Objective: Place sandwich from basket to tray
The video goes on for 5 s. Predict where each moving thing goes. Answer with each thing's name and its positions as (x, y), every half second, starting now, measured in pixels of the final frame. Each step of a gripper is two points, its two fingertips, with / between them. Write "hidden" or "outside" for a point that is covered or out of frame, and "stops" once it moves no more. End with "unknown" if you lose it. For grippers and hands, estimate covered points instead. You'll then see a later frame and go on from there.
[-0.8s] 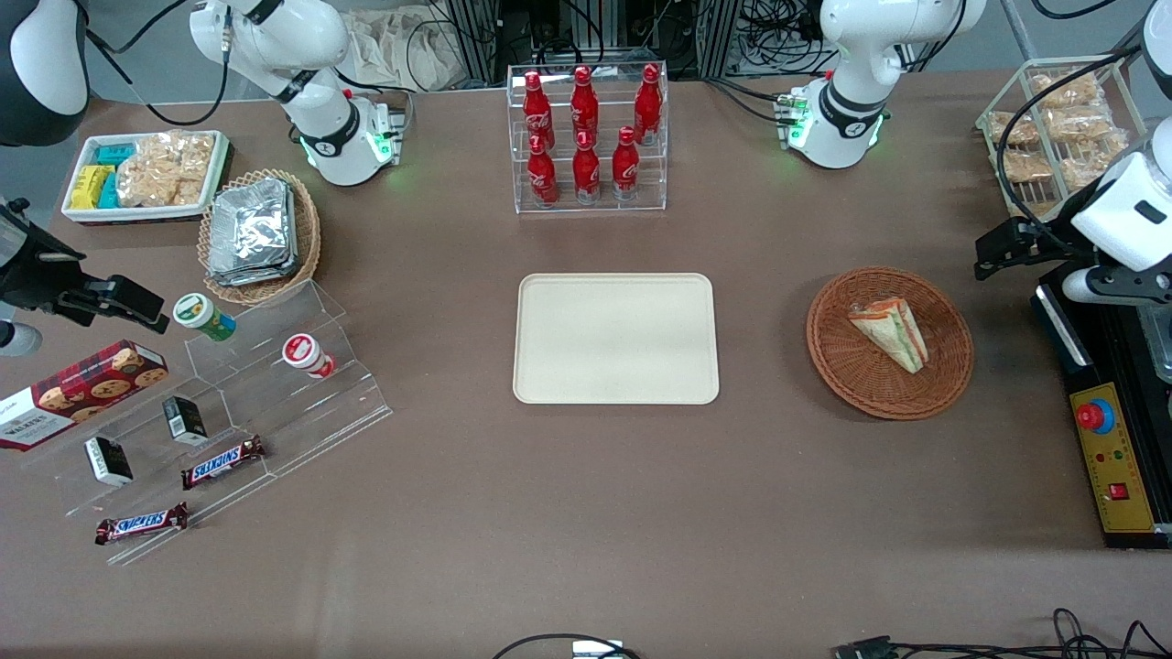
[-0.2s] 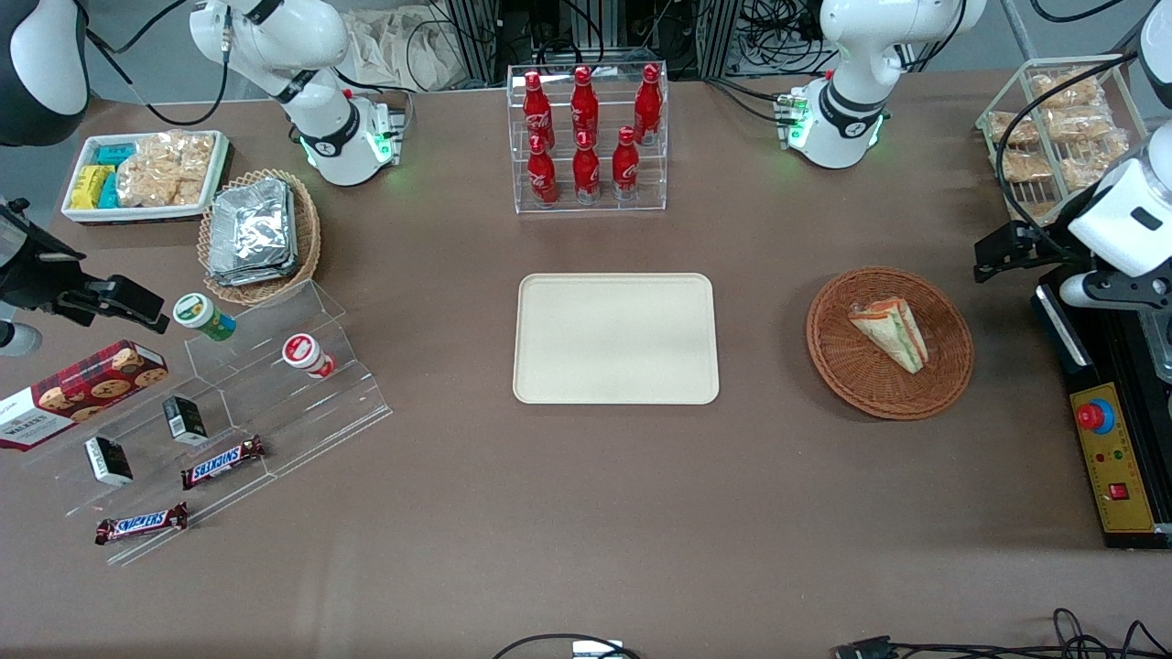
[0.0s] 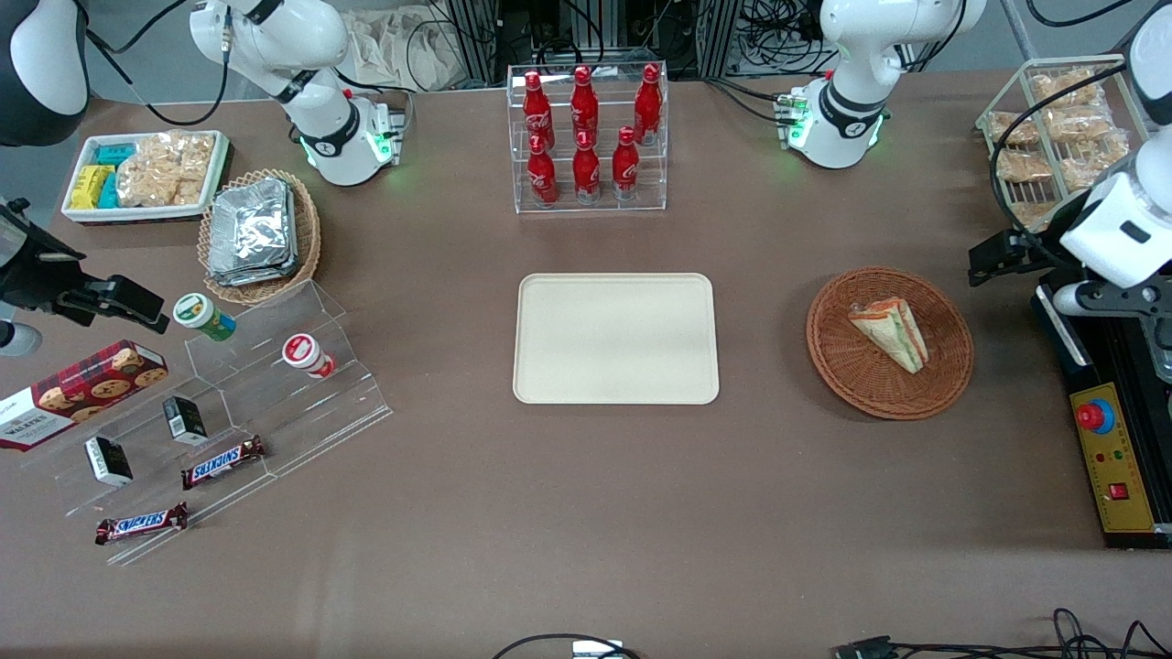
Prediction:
wrapped triangular sandwich: (892, 331) (892, 331) (892, 331) (892, 331) (892, 331) (893, 332) (907, 325) (923, 312) (920, 307) (867, 310) (806, 314)
gripper: (974, 280)/(1048, 280) (933, 307)/(991, 294) (902, 319)/(948, 298) (882, 328)/(922, 304) (868, 332)/(906, 310) (872, 331)/(898, 316) (900, 315)/(910, 311) (930, 289)/(939, 288) (926, 283)/(936, 284) (876, 281)/(887, 284) (809, 280)/(819, 283)

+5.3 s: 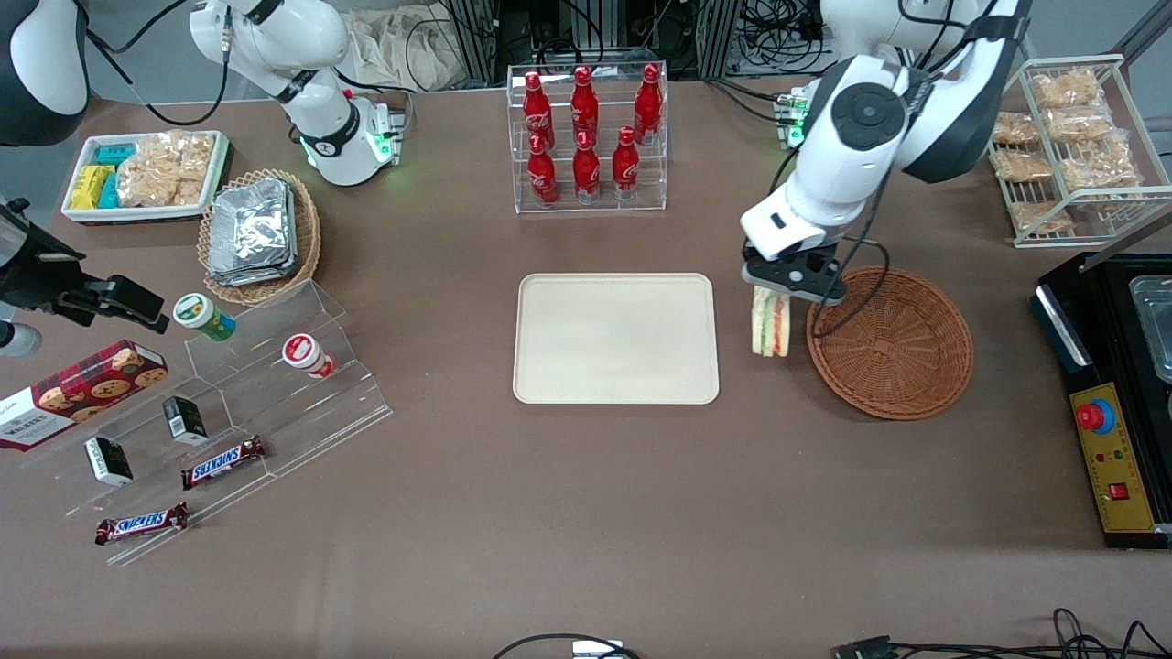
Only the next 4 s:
wrapped triangular sandwich: (771, 317) (707, 329) (696, 331) (685, 332) (674, 333) stops
gripper: (770, 287)/(780, 289) (705, 299)/(714, 301) (683, 311)/(691, 313) (673, 313)/(681, 315) (671, 316)/(682, 319) (657, 313)/(693, 321) (651, 324)/(702, 330) (739, 369)/(797, 361) (830, 367)/(892, 355)

